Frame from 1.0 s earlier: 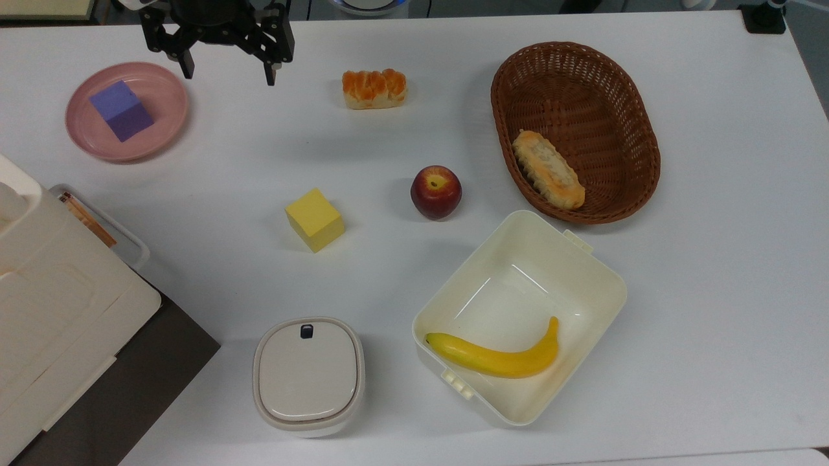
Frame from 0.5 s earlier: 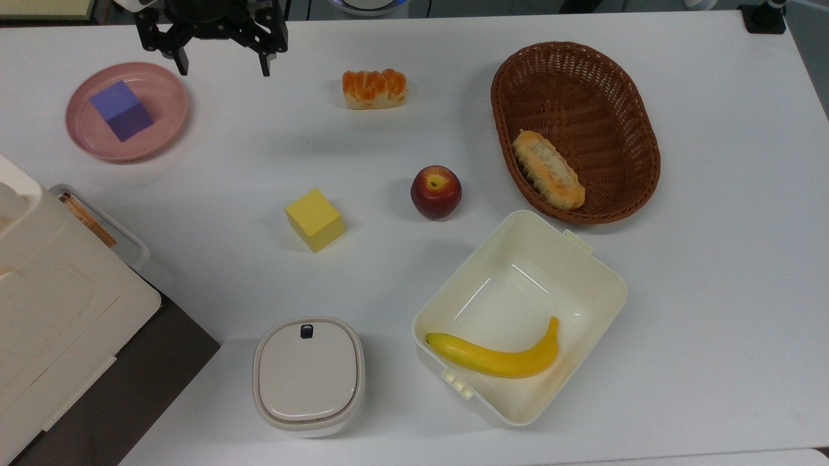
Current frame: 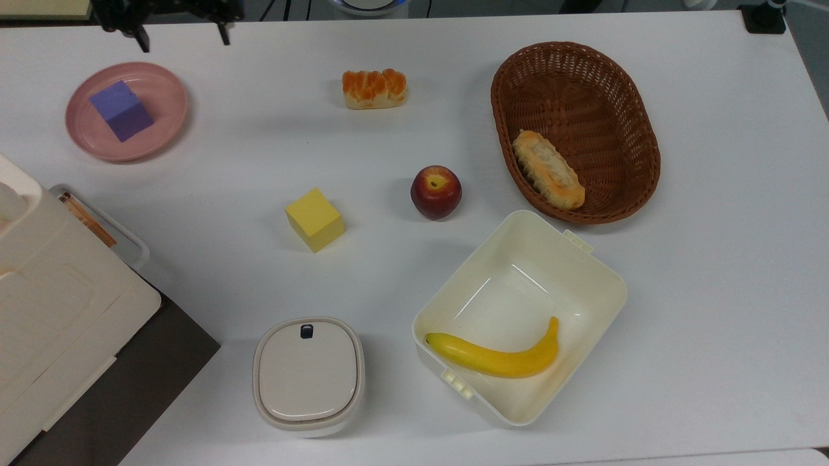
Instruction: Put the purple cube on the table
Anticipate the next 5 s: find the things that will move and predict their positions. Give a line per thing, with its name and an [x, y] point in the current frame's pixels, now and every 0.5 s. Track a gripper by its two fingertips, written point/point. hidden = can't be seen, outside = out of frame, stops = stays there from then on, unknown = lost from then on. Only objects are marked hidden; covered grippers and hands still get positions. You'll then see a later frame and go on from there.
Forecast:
purple cube: [122, 111] [122, 111] [122, 111] [122, 111] [122, 111] [122, 114] [150, 127] [235, 164] [276, 193] stops
gripper: [152, 46]/[225, 40] [89, 38]/[154, 21] [67, 62]/[125, 44] [78, 87]/[131, 68] [96, 109]/[145, 89] [102, 111]/[134, 97] [123, 119]/[157, 106] [221, 155]/[255, 144] [248, 167]/[303, 148] [251, 151]/[311, 131] [272, 133]/[339, 127]

